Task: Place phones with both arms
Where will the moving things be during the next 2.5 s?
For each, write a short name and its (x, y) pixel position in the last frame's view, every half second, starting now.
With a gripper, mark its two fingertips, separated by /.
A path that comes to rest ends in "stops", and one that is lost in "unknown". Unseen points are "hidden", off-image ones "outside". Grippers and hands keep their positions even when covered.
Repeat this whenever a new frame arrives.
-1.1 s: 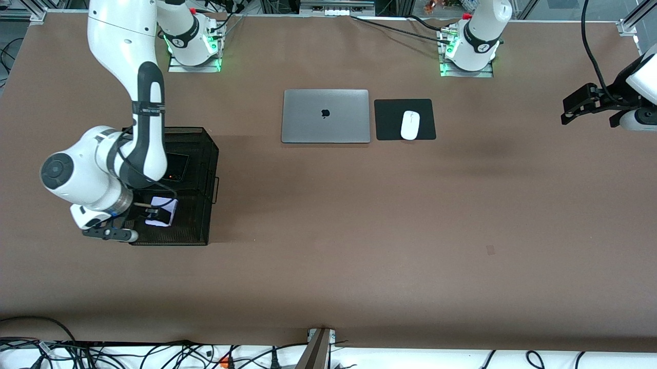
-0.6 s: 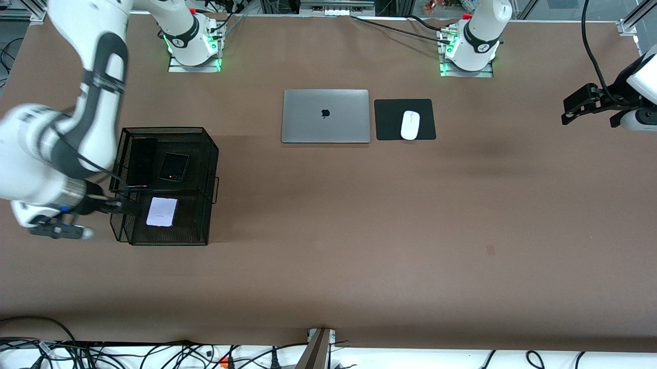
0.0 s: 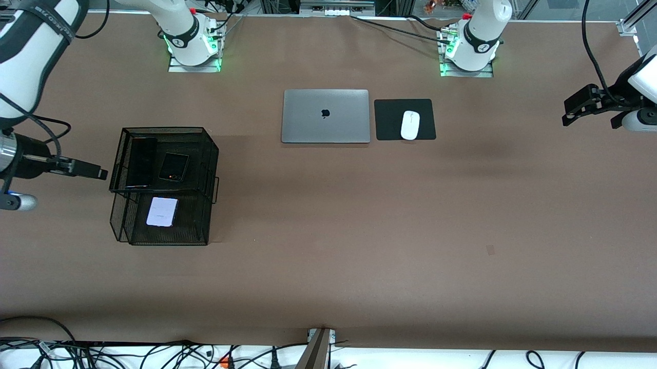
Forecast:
robot's right gripper: (72, 170)/(105, 175) (66, 169)/(94, 178) (62, 169)/(92, 178) (48, 168)/(82, 176) (47, 159)/(84, 166) (39, 152)/(76, 159)

